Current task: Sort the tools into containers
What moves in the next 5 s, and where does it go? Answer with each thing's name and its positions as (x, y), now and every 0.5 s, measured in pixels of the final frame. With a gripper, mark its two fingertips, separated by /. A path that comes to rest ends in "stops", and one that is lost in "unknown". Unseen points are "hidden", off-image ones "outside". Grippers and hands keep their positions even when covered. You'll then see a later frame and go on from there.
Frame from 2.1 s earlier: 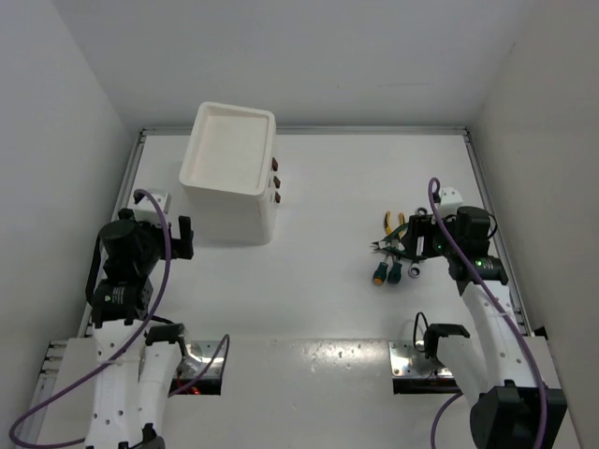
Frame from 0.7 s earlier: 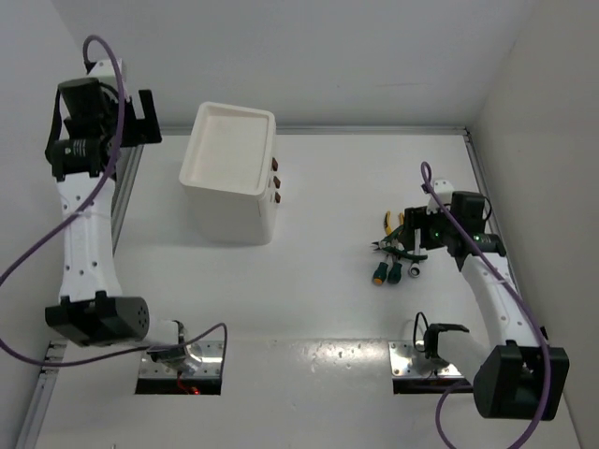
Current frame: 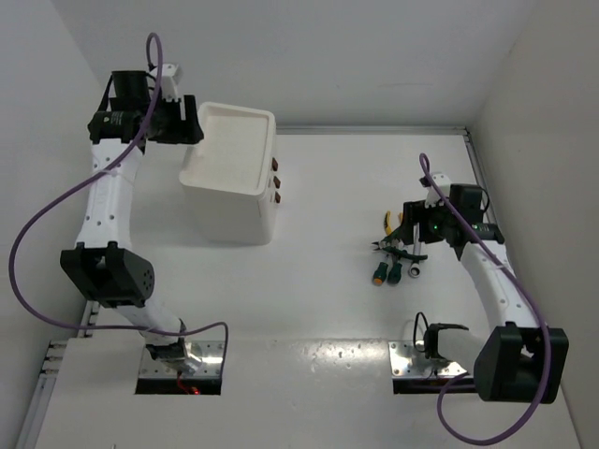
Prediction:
white bottom drawer with brown handle: (247, 200) (247, 200) (246, 202) (244, 203) (244, 203) (244, 203) (244, 203) (244, 203) (256, 203) (276, 203) (287, 204)
robot's left gripper: (177, 133)/(202, 135) (178, 144)/(201, 144) (192, 147)/(200, 147) (196, 147)/(200, 148) (196, 147)/(201, 148) (196, 147)/(201, 148) (196, 147)/(201, 147) (196, 146)/(201, 147) (196, 146)/(201, 147) (199, 145)/(204, 146) (202, 145)/(206, 145)
robot's right gripper: (398, 232)/(422, 228) (394, 229)/(415, 225) (358, 209)/(370, 200) (320, 200)/(325, 188) (295, 210)/(297, 198) (275, 205)/(277, 193) (274, 203)/(276, 193) (274, 207)/(274, 207) (283, 203)/(283, 203) (313, 202)/(313, 202) (327, 205)/(331, 199)

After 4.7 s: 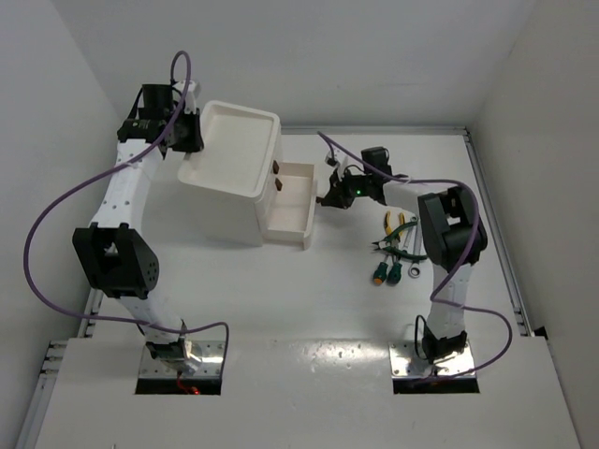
white drawer cabinet: (232, 173) (234, 173) (235, 173) (235, 173) (235, 173) (235, 173) (235, 173) (236, 173) (241, 174) (248, 175) (249, 175)
white bottom drawer with brown handle: (285, 204) (288, 204) (288, 204) (288, 204) (288, 204) (288, 204) (288, 204) (289, 204) (294, 204) (299, 203) (300, 203)
white middle drawer with brown handle: (242, 182) (244, 182) (244, 182) (244, 182) (244, 182) (244, 182) (245, 182) (246, 182) (252, 183) (258, 183) (259, 183)
green-handled cutting pliers: (398, 243) (398, 243) (398, 243) (398, 243) (398, 243) (398, 243) (396, 237) (386, 218) (353, 186) (329, 177) (313, 187)
robot's left gripper: (199, 145)/(204, 146) (202, 145)/(207, 145) (202, 144)/(221, 146) (202, 144)/(224, 148) (202, 144)/(224, 148) (202, 144)/(223, 148) (202, 144)/(224, 148) (205, 144)/(219, 146) (208, 145)/(214, 145) (214, 151)/(220, 150) (214, 151)/(220, 150)
robot's right gripper: (324, 202)/(324, 202) (339, 200)/(349, 187) (386, 197)/(392, 185) (413, 225)/(411, 213) (413, 231)/(409, 219) (408, 229)/(406, 223) (406, 229)/(406, 227) (405, 207)/(405, 205) (376, 191)/(377, 191) (348, 184)/(351, 183) (340, 193)/(342, 192)

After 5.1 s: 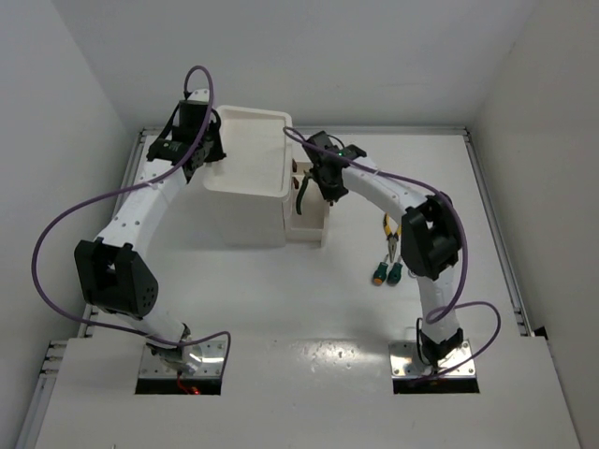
white bottom drawer with brown handle: (300, 203) (300, 203) (300, 203) (304, 201) (304, 201) (304, 201) (297, 201) (276, 201) (266, 200) stops
green-handled cutting pliers: (310, 190) (303, 192) (300, 198) (304, 200) (304, 200) (304, 200) (297, 200) (281, 200) hidden hidden hidden
robot's right gripper: (335, 196)/(337, 196) (322, 202)/(324, 201) (305, 208)/(317, 204) (317, 198)/(322, 197) (349, 184)/(355, 184) (342, 209)/(345, 210) (328, 207)/(331, 208) (304, 204)/(306, 205) (296, 201)/(301, 203) (321, 188)/(325, 188) (301, 201)/(302, 190)

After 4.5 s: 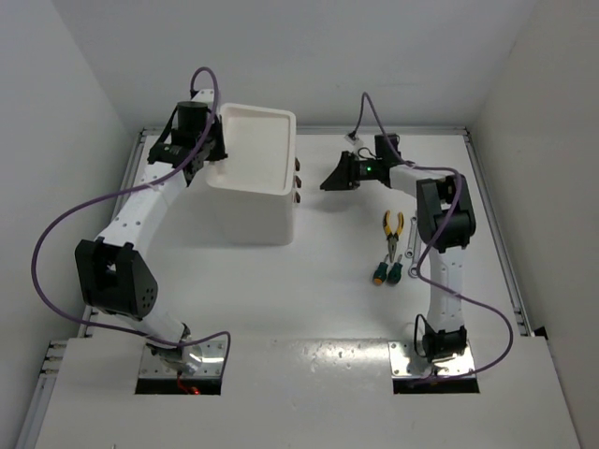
white middle drawer with brown handle: (263, 182) (264, 182) (265, 181) (265, 181) (272, 182) (295, 184) (310, 186) (314, 185) (314, 185) (315, 188) (316, 193)
robot's right gripper: (321, 188)/(324, 189) (301, 201)/(302, 190) (302, 197)/(303, 185) (300, 184)/(301, 177) (302, 183)/(302, 183) (334, 186)/(334, 186) (343, 192)/(343, 192) (354, 190)/(358, 183) (372, 196)/(375, 193) (387, 250)/(397, 249) (392, 275)/(405, 278)

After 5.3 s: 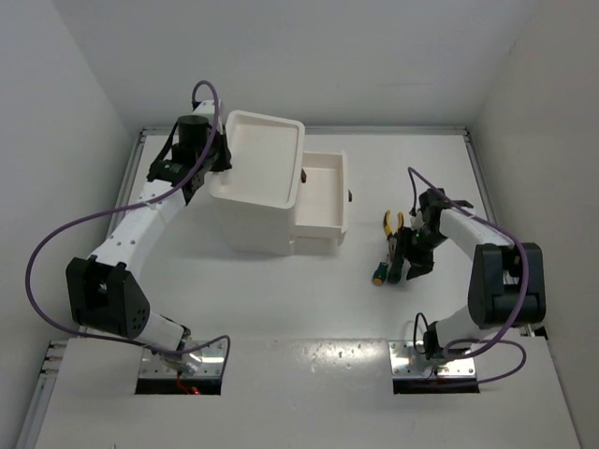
stubby green screwdriver: (395, 271) (395, 271) (393, 264) (382, 217) (359, 197) (334, 199) stops
stubby green screwdriver with orange cap: (381, 271) (381, 271) (376, 270) (373, 267) (372, 266) (372, 266) (372, 266) (372, 266) (372, 266) (371, 266) (374, 250)
robot's right gripper: (392, 273)/(405, 277) (391, 266)/(404, 270) (394, 264)/(398, 265) (382, 208)/(387, 210) (334, 172)/(338, 172) (330, 170)/(344, 172) (364, 242)/(380, 248) (369, 263)/(386, 270) (364, 254)/(380, 262) (363, 258)/(379, 265) (370, 259)/(374, 260)

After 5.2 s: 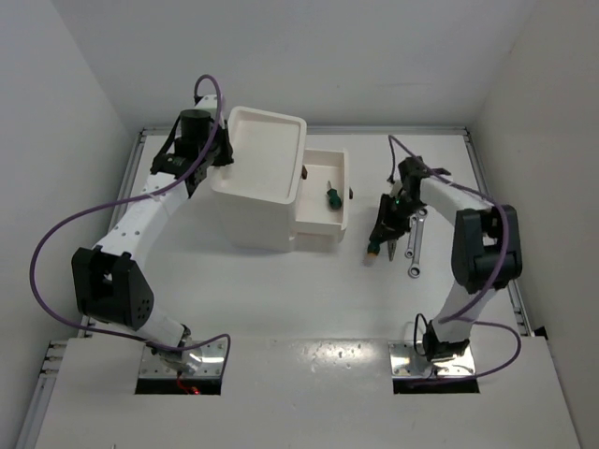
white drawer cabinet: (259, 179) (259, 179) (259, 179) (259, 179) (259, 178) (259, 177) (259, 174) (257, 172) (255, 171) stops
white middle drawer with brown handle: (317, 191) (317, 191) (317, 191) (317, 191) (316, 189) (286, 186) (270, 183) (266, 181) (264, 180) stops
stubby green screwdriver: (333, 196) (333, 196) (335, 197) (335, 197) (334, 196) (307, 193) hidden hidden hidden hidden hidden
stubby green screwdriver with orange cap: (375, 244) (342, 171) (312, 191) (303, 182) (309, 186) (288, 185) hidden hidden hidden hidden hidden
robot's right gripper: (373, 239)/(378, 241) (345, 162)/(349, 163) (318, 168)/(331, 168) (370, 164)/(370, 164) (350, 201)/(350, 201) (321, 197)/(321, 197) (302, 191)/(302, 191) (300, 187)/(300, 187) (303, 187)/(309, 187) (318, 171)/(320, 165) (304, 172)/(306, 161)

